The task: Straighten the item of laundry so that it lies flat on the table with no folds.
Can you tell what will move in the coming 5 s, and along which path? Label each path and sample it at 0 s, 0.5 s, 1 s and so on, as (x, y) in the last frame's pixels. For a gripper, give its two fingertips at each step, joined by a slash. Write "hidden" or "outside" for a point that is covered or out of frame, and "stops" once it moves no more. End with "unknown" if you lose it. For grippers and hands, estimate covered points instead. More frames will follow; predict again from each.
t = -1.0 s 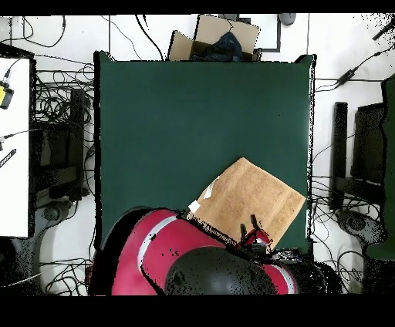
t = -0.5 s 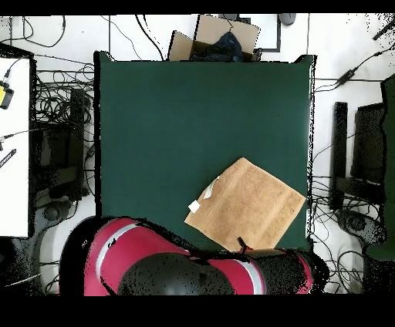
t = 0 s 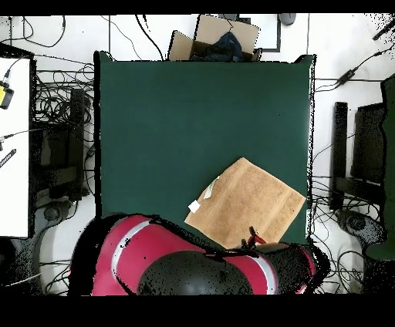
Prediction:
gripper: (243, 242)/(248, 232) (248, 218)/(255, 211) (250, 207)/(258, 200) (250, 207)/(257, 200) (250, 207)/(256, 199) stops

